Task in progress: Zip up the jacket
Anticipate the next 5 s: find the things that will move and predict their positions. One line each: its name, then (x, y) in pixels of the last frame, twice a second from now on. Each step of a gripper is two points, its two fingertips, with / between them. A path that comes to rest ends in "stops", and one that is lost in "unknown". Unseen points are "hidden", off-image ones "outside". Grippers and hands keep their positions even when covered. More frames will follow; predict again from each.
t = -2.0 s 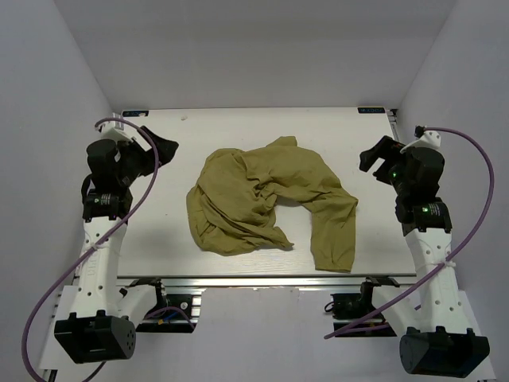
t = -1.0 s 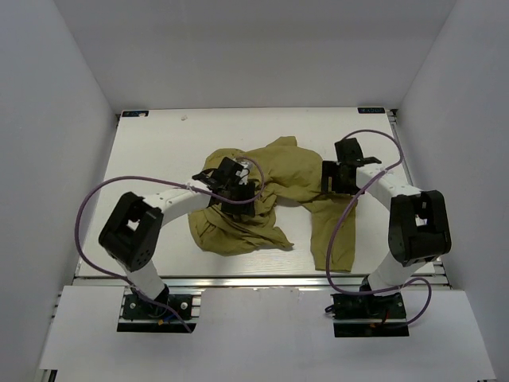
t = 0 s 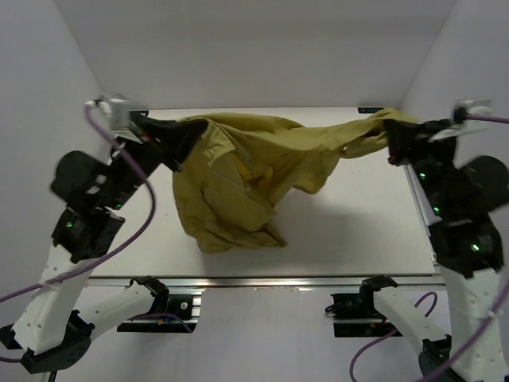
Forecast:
olive green jacket: (262, 169) (266, 185) (261, 214) (253, 224) (251, 223) (254, 176) (254, 170) (254, 170) (251, 176) (249, 189) (250, 204)
robot's left gripper: (205, 118)/(205, 118) (184, 37)/(184, 37) (220, 131)/(240, 127) (214, 167)/(235, 163) (208, 228)/(230, 221) (214, 161)/(233, 154) (206, 166)/(228, 160) (214, 171)/(228, 167) (209, 158)/(209, 158) (195, 134)/(195, 134) (226, 169)/(226, 169)
robot's right gripper: (386, 117)/(386, 117) (428, 88)/(428, 88) (343, 154)/(368, 156) (300, 203)/(322, 200) (292, 228)/(315, 227) (314, 160)/(334, 165) (290, 181)/(312, 180) (277, 200)/(291, 199) (294, 189)/(294, 189) (318, 182)/(318, 182) (325, 189)/(325, 189)

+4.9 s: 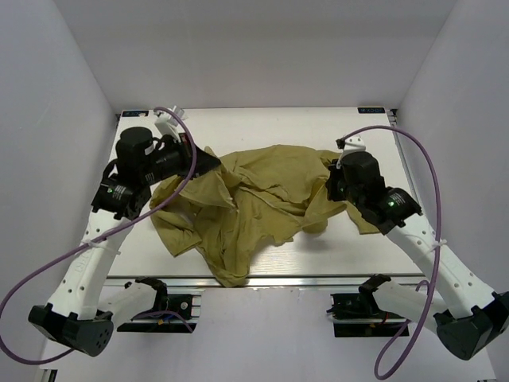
olive green jacket: (250, 203) (251, 206) (274, 182) (274, 185) (274, 185) (265, 184) (256, 186) (251, 189) (251, 189) (254, 195) (248, 199)
robot's left gripper: (219, 160)/(219, 160) (251, 154)/(251, 154) (241, 74)/(241, 74) (243, 104)/(257, 95) (259, 200)/(278, 197) (221, 210)/(241, 201) (232, 142)/(251, 137) (221, 146)/(243, 141) (220, 192)/(241, 186) (208, 172)/(228, 164) (248, 132)/(266, 129)
robot's right gripper: (327, 184)/(327, 184) (327, 184)/(327, 184) (351, 79)/(351, 79) (328, 122)/(349, 129) (339, 159)/(360, 166) (329, 191)/(350, 198) (239, 259)/(255, 249) (275, 185)/(295, 183) (264, 175)/(283, 172) (277, 221)/(298, 218) (225, 233)/(240, 224)

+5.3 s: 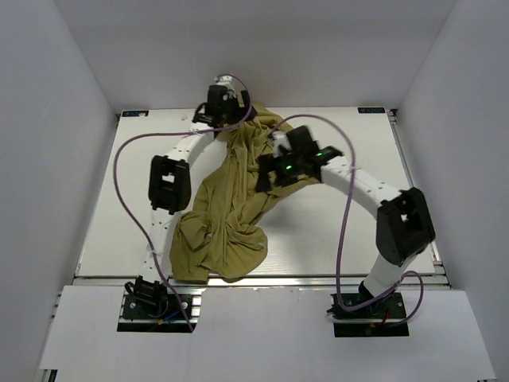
olive green jacket: (240, 197) (240, 195) (244, 193) (254, 183) (267, 168) (268, 171) (267, 167) (266, 161) (264, 157) stops
robot's left gripper: (235, 116)/(254, 112) (218, 157)/(238, 152) (227, 196)/(248, 191) (229, 148)/(249, 143) (223, 139)/(242, 136) (215, 166)/(236, 161) (223, 199)/(243, 192) (203, 171)/(222, 162) (175, 173)/(196, 161) (168, 191)/(185, 179) (173, 179)/(176, 177)
robot's right gripper: (255, 191)/(272, 186) (313, 164)/(335, 166) (330, 177)/(330, 177) (368, 190)/(368, 190) (344, 221)/(365, 226) (323, 203)/(347, 202) (314, 205)/(330, 202) (332, 157)/(332, 157) (318, 179)/(342, 179) (306, 209)/(330, 206) (308, 213)/(331, 210)

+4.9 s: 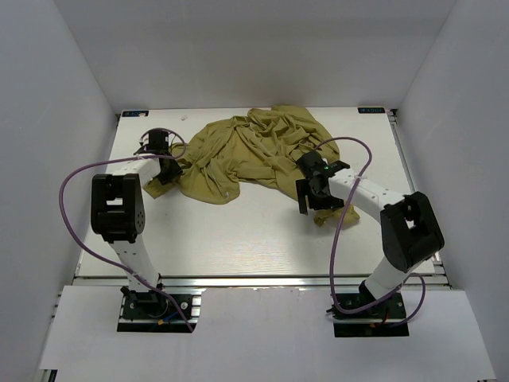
olive green jacket: (262, 157) (261, 157) (259, 158) (256, 175) (258, 181) (261, 188) (262, 184) (261, 170) (262, 168) (259, 170) (258, 170)
robot's left gripper: (171, 181)/(178, 176) (174, 169)/(174, 169) (237, 169)/(237, 169) (254, 256)/(273, 275) (218, 200)/(244, 201) (221, 200)/(246, 198) (224, 202)/(246, 199) (230, 162)/(249, 159) (223, 171)/(242, 167) (211, 199)/(231, 194) (207, 209)/(227, 203)
robot's right gripper: (308, 213)/(331, 210) (325, 210)/(325, 210) (338, 183)/(338, 183) (335, 193)/(335, 193) (295, 214)/(295, 214) (295, 257)/(314, 251) (294, 240)/(316, 237) (293, 191)/(314, 192) (298, 185)/(319, 184) (290, 233)/(310, 229) (268, 238)/(287, 233)

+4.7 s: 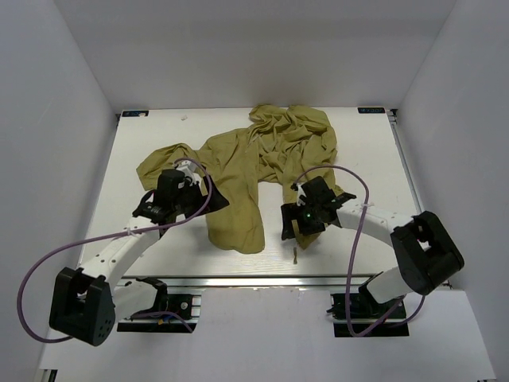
robot's left gripper: (208, 208)/(228, 202) (207, 209)/(227, 204) (210, 211)/(230, 205) (213, 212)/(232, 207) (213, 212)/(232, 207) (248, 219)/(264, 228) (259, 211)/(270, 228) (271, 220)/(274, 226) (273, 221)/(273, 221) (272, 231)/(280, 238) (253, 226)/(271, 238)
robot's right gripper: (282, 238)/(301, 234) (264, 238)/(284, 231) (283, 232)/(303, 229) (281, 241)/(300, 238) (286, 236)/(287, 236) (279, 217)/(279, 217) (277, 209)/(277, 209) (276, 207)/(276, 207) (272, 199)/(272, 199) (273, 195)/(273, 195) (281, 207)/(281, 207)

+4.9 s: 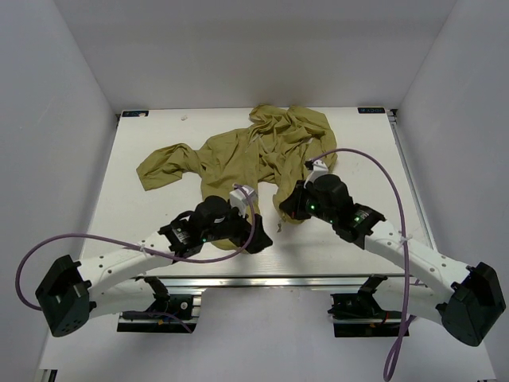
robot's left gripper: (255, 229)/(272, 241) (267, 206)/(279, 211) (280, 206)/(285, 208) (274, 203)/(282, 206) (278, 208)/(284, 208) (283, 205)/(284, 205) (283, 203)/(283, 203) (283, 203)/(283, 203) (282, 202)/(282, 202) (282, 201)/(282, 201) (277, 201)/(282, 202)
robot's right gripper: (280, 205)/(280, 205) (281, 208)/(281, 208) (280, 208)/(280, 208) (281, 207)/(281, 207) (281, 207)/(281, 207) (284, 205)/(284, 205) (280, 212)/(291, 210) (277, 213)/(286, 211) (278, 211)/(285, 209) stops

